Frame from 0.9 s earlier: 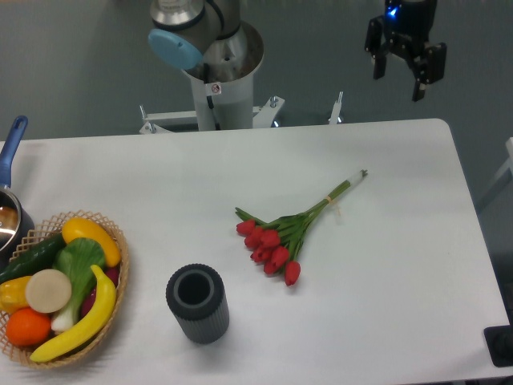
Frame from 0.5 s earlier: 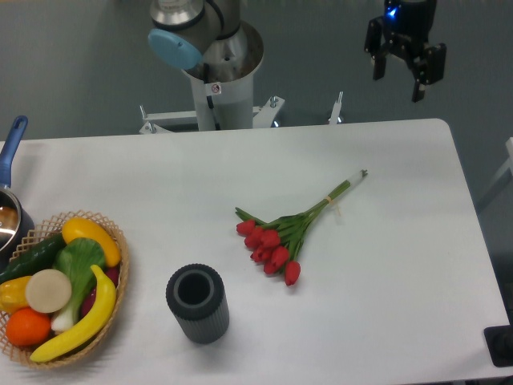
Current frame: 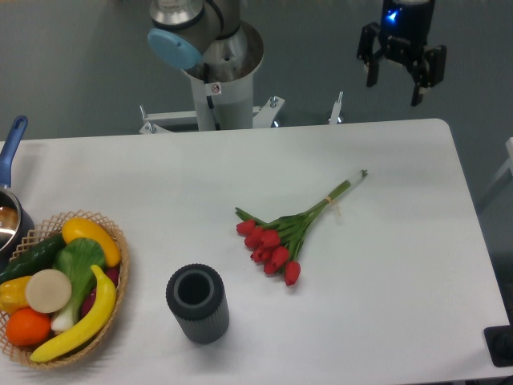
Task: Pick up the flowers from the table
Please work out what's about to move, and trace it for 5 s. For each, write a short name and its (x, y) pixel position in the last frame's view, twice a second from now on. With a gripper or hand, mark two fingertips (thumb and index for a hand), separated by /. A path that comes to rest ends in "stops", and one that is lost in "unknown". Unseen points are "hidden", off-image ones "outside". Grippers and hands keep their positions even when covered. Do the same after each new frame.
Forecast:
gripper: (413, 103)/(372, 85) (404, 121)/(358, 105) (391, 162)/(342, 149) (362, 189)/(318, 171) (349, 204)/(311, 181) (338, 226)/(304, 202) (325, 225)/(292, 201) (314, 229)/(284, 203) (316, 230)/(285, 205) (315, 228)/(291, 208) (311, 226)/(295, 212)

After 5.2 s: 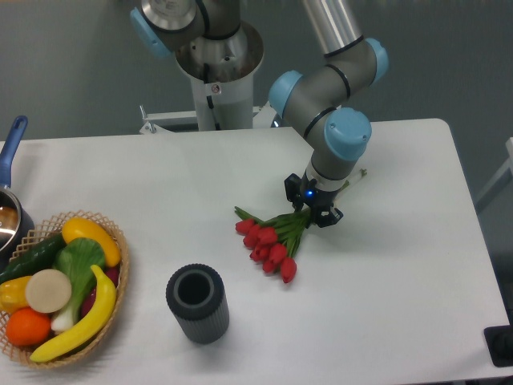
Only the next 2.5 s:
bouquet of red tulips: (290, 225) (291, 226) (291, 231) (297, 229) (316, 210) (346, 180)
thin dark pen: hidden hidden hidden hidden (248, 359) (235, 328)
human hand: outside outside outside outside (216, 369)/(255, 334) (189, 341)/(239, 306)
gripper: (310, 225)/(296, 213) (307, 222)/(299, 215) (313, 224)/(304, 218) (317, 226)/(306, 220) (331, 213)/(317, 207) (361, 185)/(346, 179)

